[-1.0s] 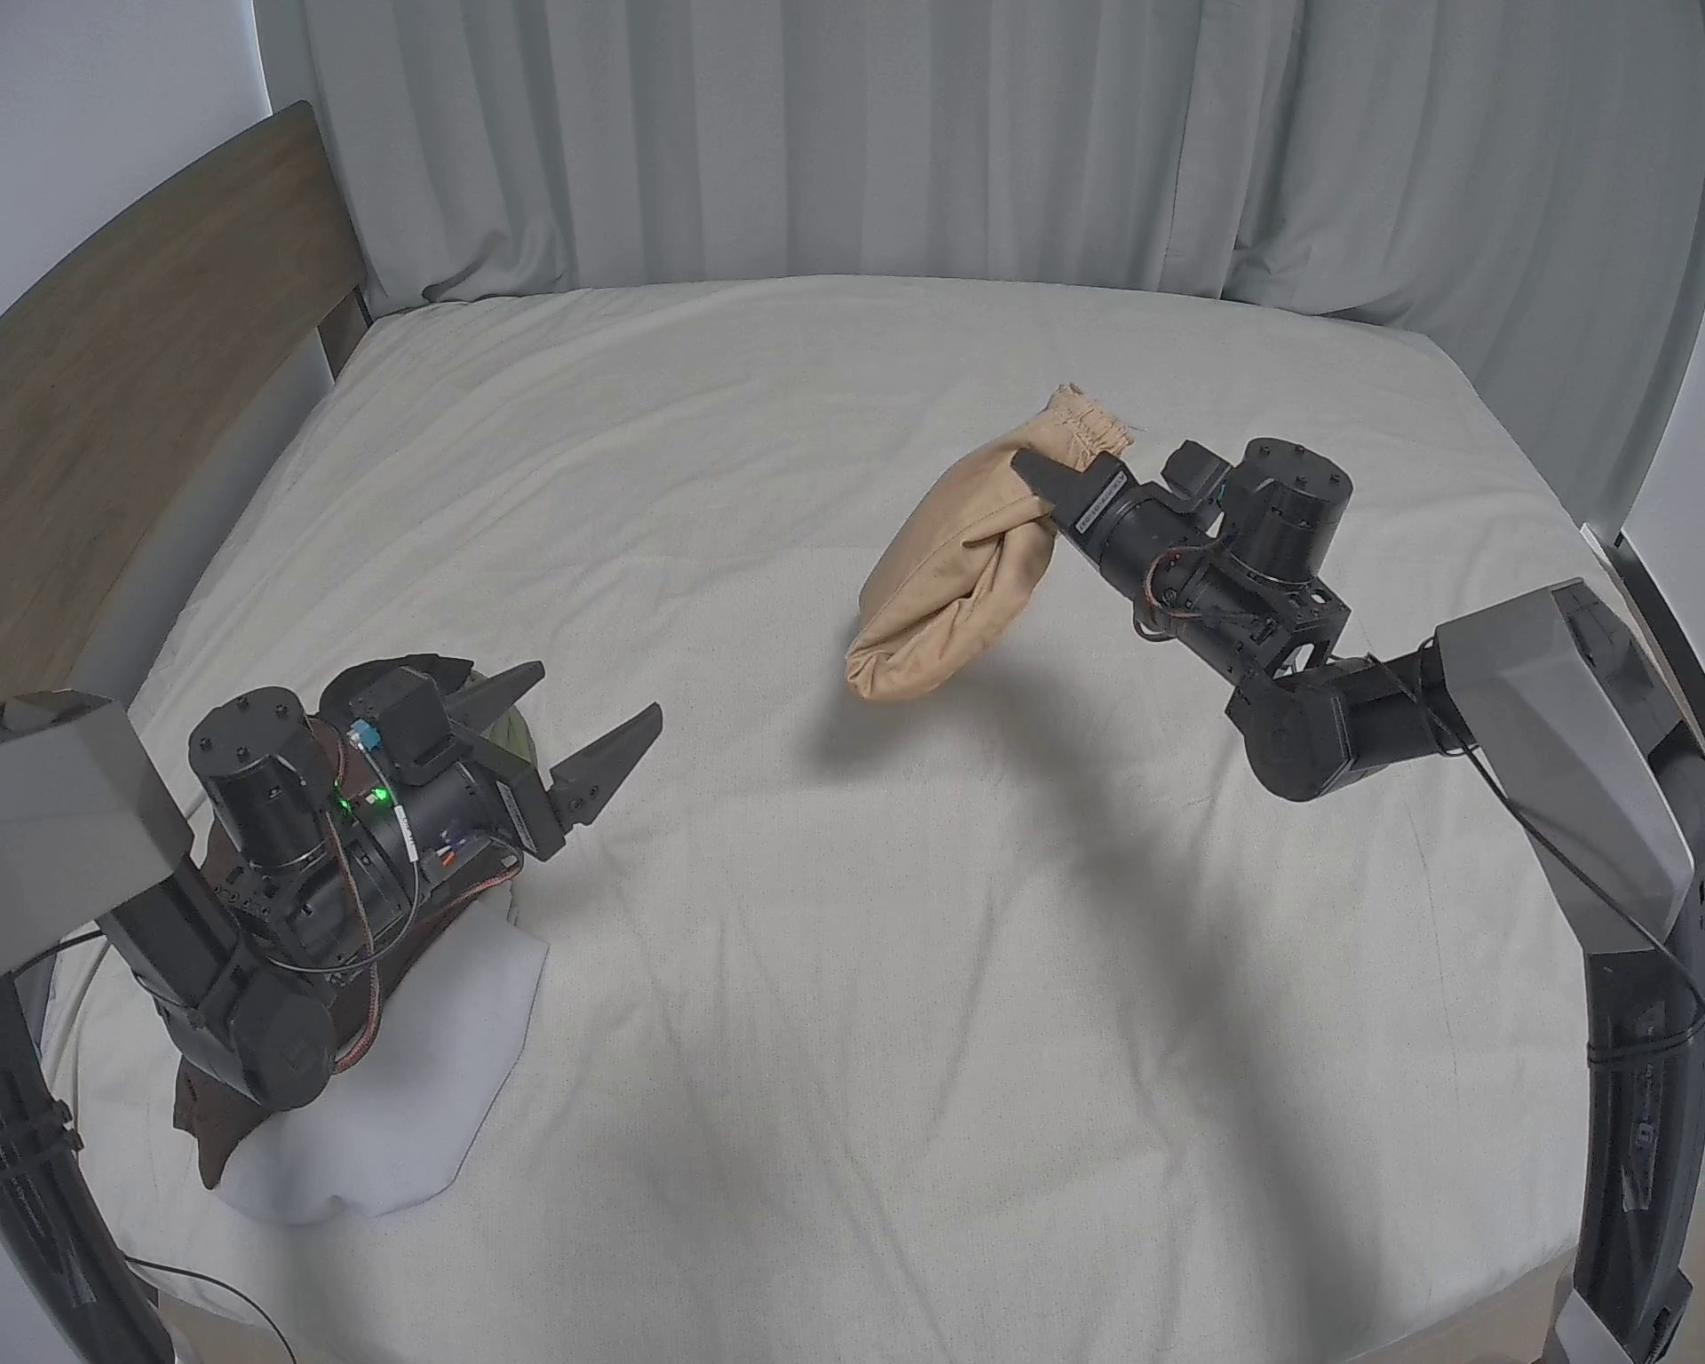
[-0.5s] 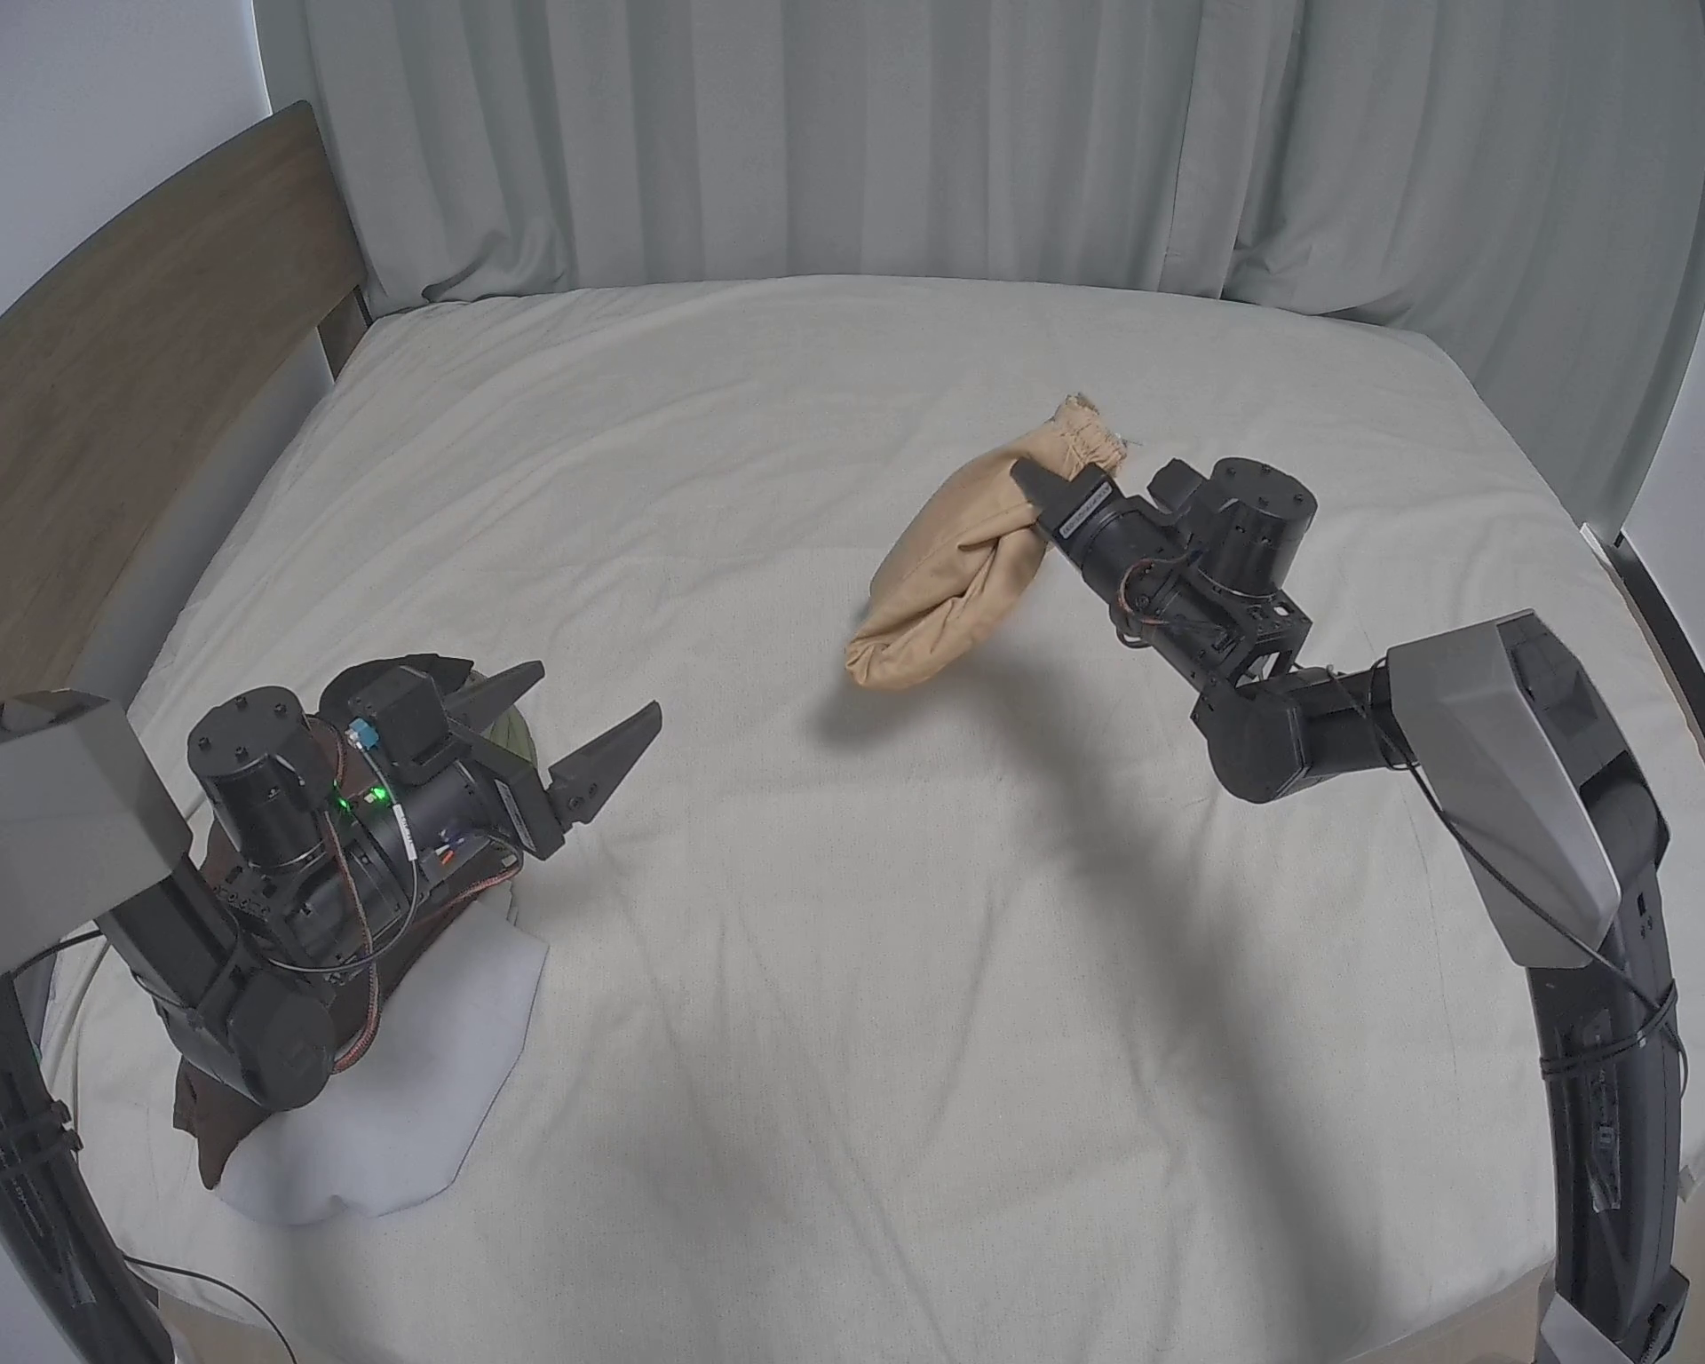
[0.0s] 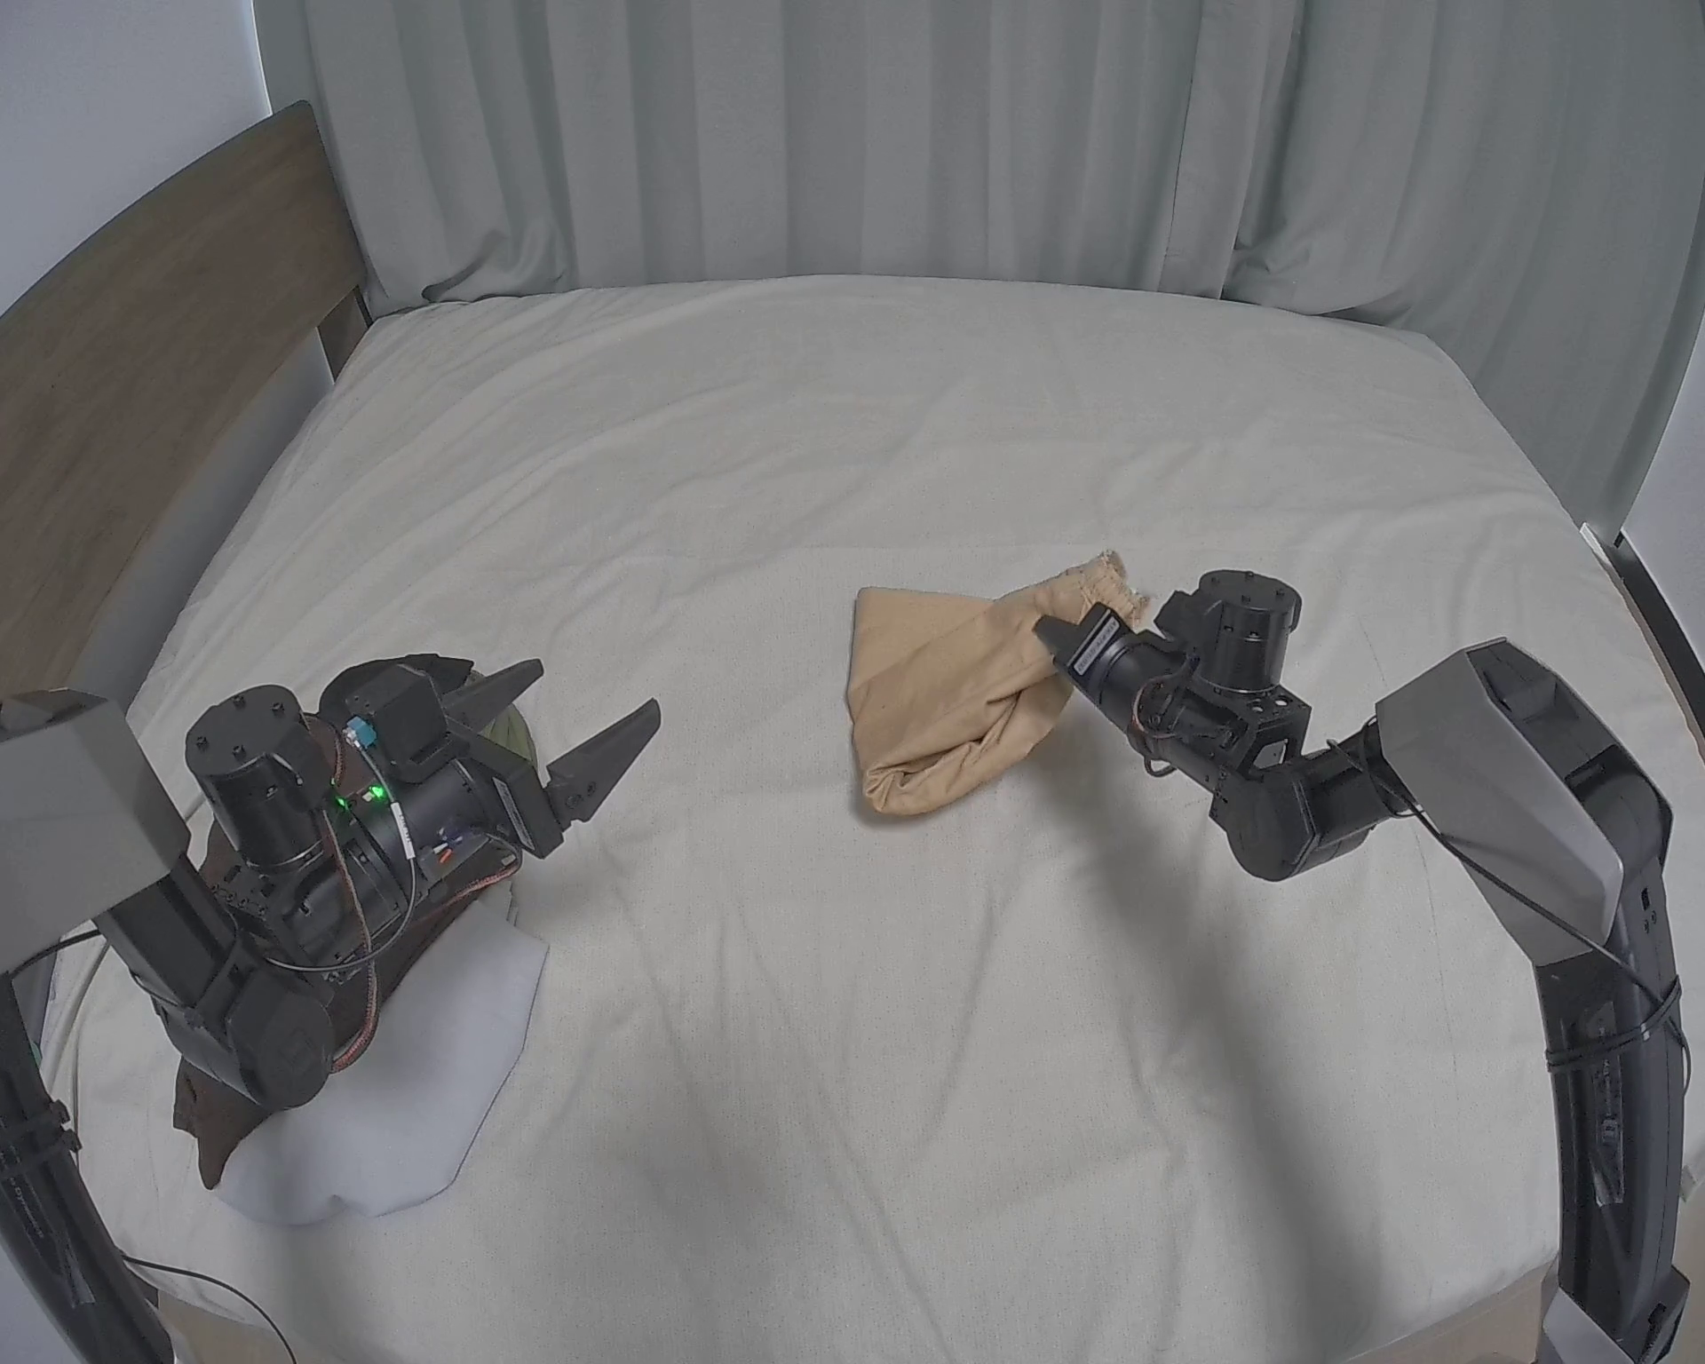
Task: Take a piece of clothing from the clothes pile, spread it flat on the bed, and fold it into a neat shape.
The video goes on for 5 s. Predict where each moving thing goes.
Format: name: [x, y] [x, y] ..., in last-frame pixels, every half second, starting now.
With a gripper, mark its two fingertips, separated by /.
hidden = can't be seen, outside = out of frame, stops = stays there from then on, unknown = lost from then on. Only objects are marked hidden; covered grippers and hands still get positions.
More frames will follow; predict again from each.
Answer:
tan shorts: [975, 679] [986, 711] [997, 719] [1007, 725] stops
robot's left gripper: [543, 673]/[654, 715] [541, 669]/[653, 709] [540, 664]/[652, 704] [537, 656]/[648, 694] [534, 644]/[645, 683] [532, 644]/[644, 681] [530, 646]/[642, 683] [549, 639]/[665, 690] [491, 744]/[612, 895] [267, 901]/[365, 1089] [142, 1052]/[238, 1230]
robot's right gripper: [1043, 619]/[1052, 628] [1059, 700]/[1069, 708] [1060, 708]/[1076, 722] [1074, 730]/[1148, 784] [1126, 659]/[1202, 714] [1056, 682]/[1135, 733] [1028, 733]/[1108, 779] [1040, 645]/[1127, 691] [1261, 651]/[1358, 643] [1636, 598]/[1679, 561] outside

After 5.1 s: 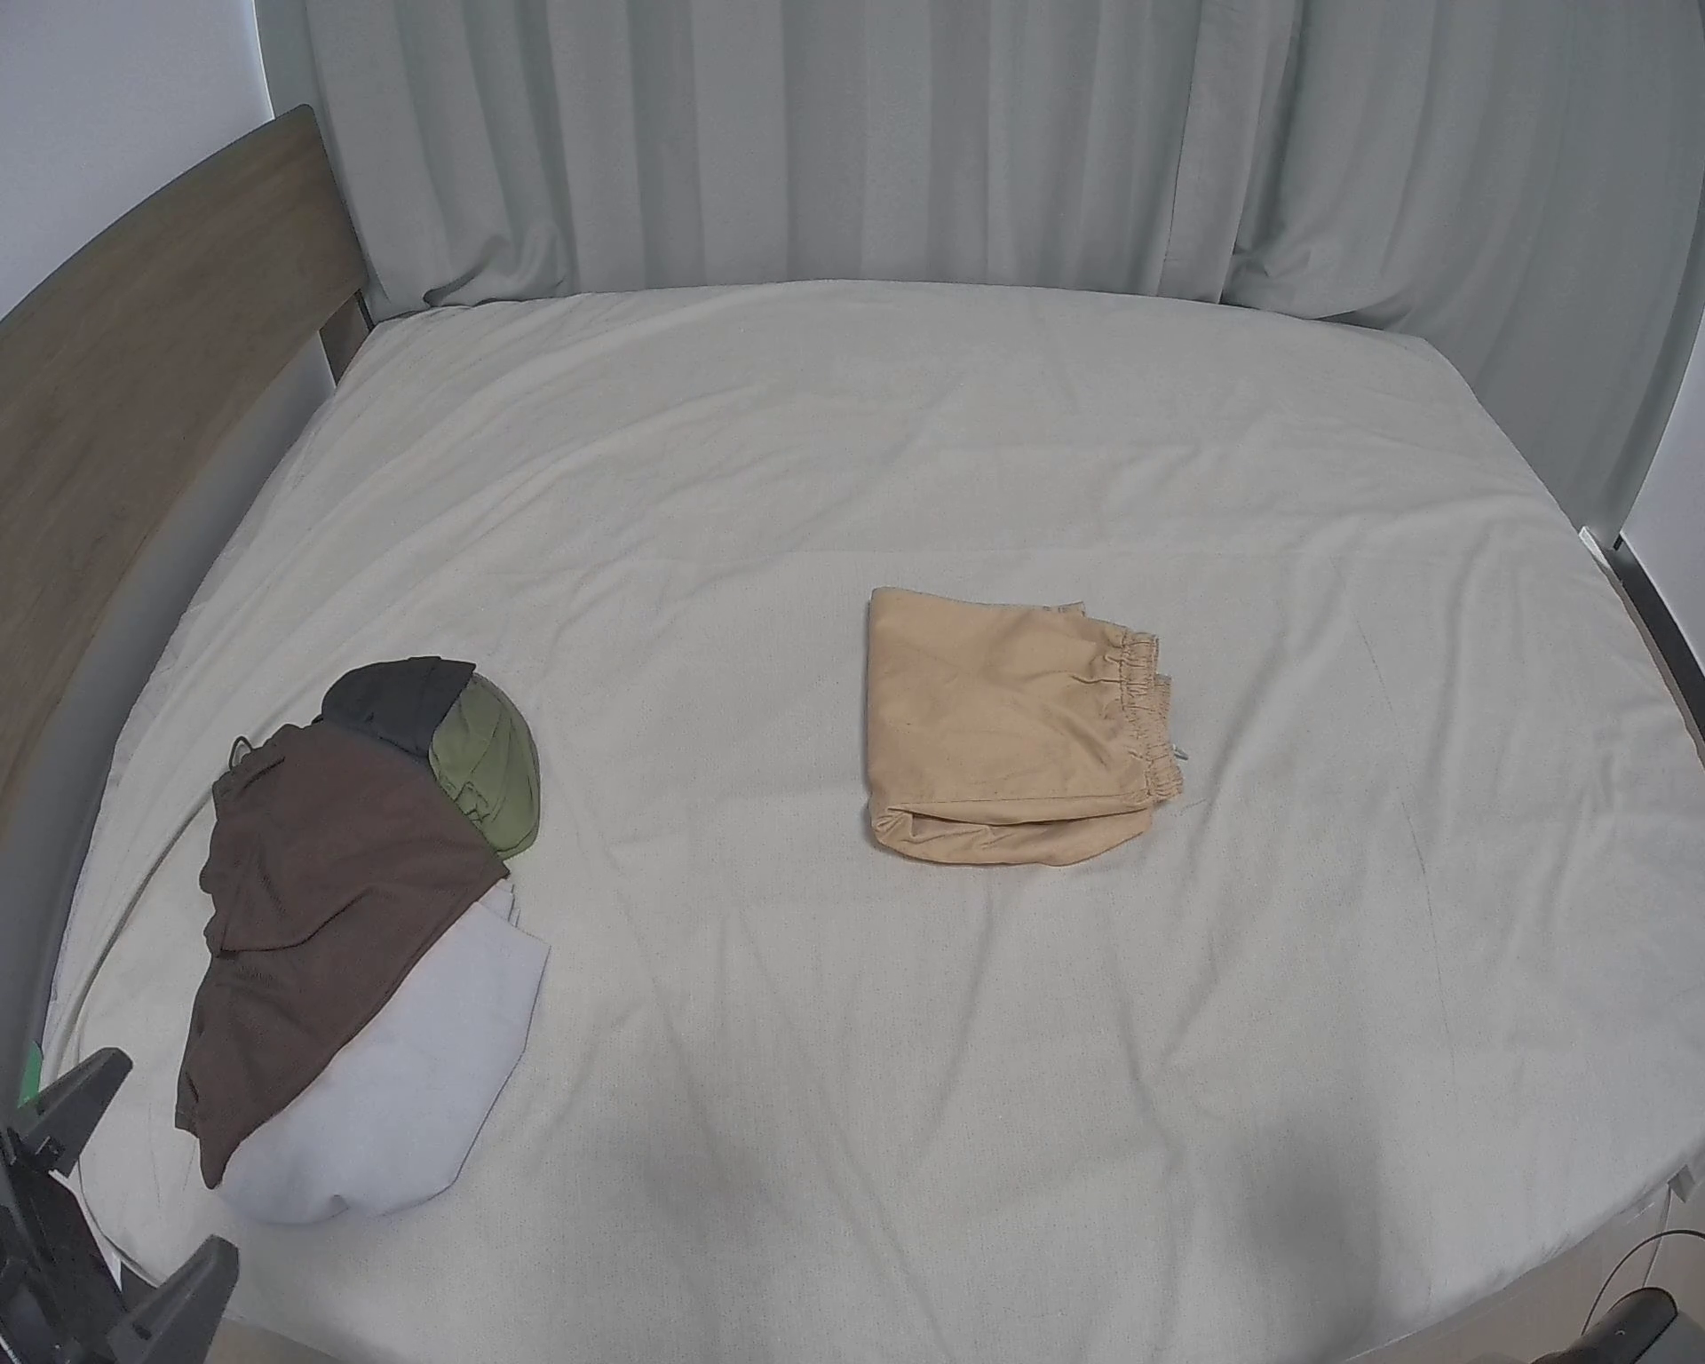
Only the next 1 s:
robot's left gripper: [125, 1057]/[221, 1236] [101, 1094]/[206, 1245] [108, 1151]/[231, 1227]
robot's right gripper: outside [1557, 1185]/[1646, 1095] [1607, 1139]/[1697, 1079]

